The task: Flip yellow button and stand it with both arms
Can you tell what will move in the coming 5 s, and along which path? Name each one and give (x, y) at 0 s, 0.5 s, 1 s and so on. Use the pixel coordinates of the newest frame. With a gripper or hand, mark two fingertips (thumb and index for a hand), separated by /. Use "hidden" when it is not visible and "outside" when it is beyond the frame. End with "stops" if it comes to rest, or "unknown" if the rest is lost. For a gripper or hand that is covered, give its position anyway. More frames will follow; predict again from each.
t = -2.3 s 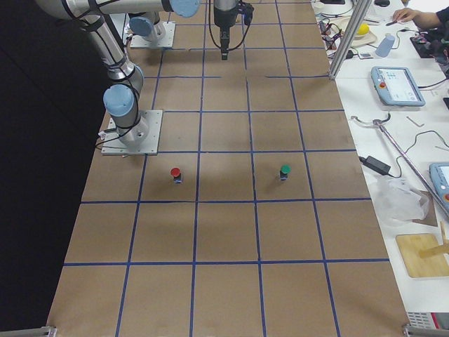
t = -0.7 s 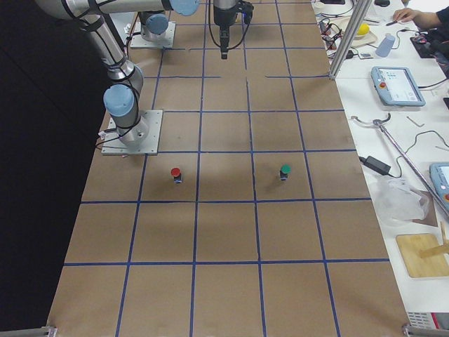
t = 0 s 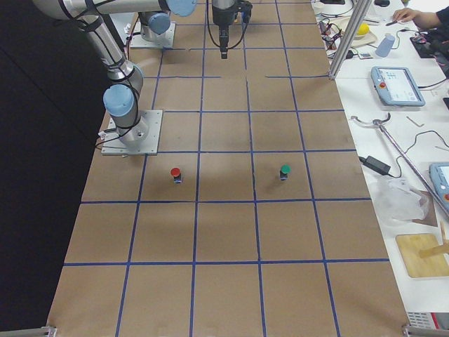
yellow push button: hidden hidden (234, 20) (234, 22) (237, 30) (239, 36) hidden hidden hidden hidden hidden
robot's left gripper: (233, 2)/(236, 10) (232, 5)/(236, 12) (234, 7)/(236, 10) (234, 11)/(236, 13) (235, 24)/(238, 22) (237, 29)/(241, 25) (238, 24)/(243, 19) (237, 14)/(244, 10) (233, 12)/(239, 7) stops
robot's right gripper: (225, 45)/(224, 58) (224, 45)/(224, 59) (223, 47)/(222, 60) (224, 47)/(223, 60) (223, 47)/(222, 60) (228, 42)/(222, 57) (238, 26)/(225, 43) (244, 17)/(230, 34) (247, 9)/(230, 25) (245, 9)/(229, 23) (241, 13)/(232, 21)

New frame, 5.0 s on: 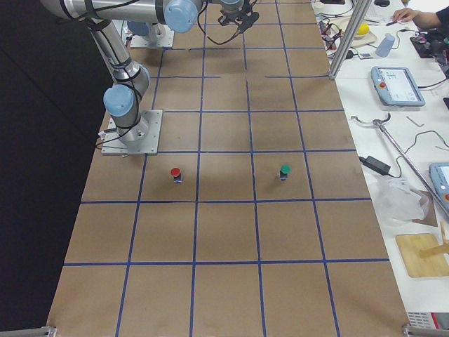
yellow push button: hidden hidden hidden hidden hidden (227, 85) (229, 118) (231, 145) (234, 163) (235, 172) (234, 171)
human hand: (398, 22)/(393, 19) (398, 22)/(393, 19) (398, 22)/(393, 19) (398, 22)/(393, 19) (398, 22)/(393, 19) (398, 22)/(393, 19) (401, 20)/(396, 17) (406, 17)/(402, 13) (416, 9)/(412, 6) (421, 6)/(417, 2) outside
robot's left gripper: (233, 11)/(239, 5) (231, 12)/(240, 4) (231, 13)/outside (241, 11)/outside (247, 17)/(259, 9) (243, 11)/(249, 13) outside outside outside stops
robot's right gripper: (241, 13)/(232, 21) (240, 12)/(233, 19) (242, 15)/(235, 21) (246, 32)/(239, 39) (235, 63)/(232, 71) (231, 94)/(233, 102) (230, 119)/(236, 125) (232, 141)/(240, 146) (234, 160)/(242, 163) (235, 165)/(243, 167) (234, 164)/(242, 167)

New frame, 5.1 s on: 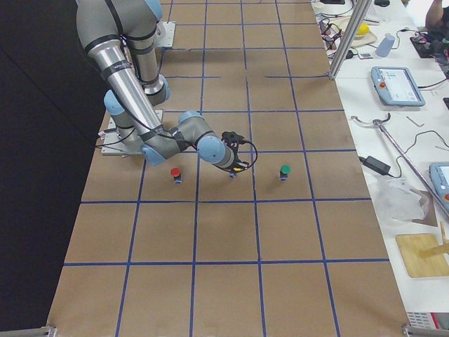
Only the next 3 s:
robot's right gripper: (233, 164)/(241, 167) (227, 162)/(244, 168) (231, 153)/(248, 164) (235, 126)/(247, 141) (237, 87)/(240, 106) (231, 57)/(226, 73) (224, 46)/(218, 59)

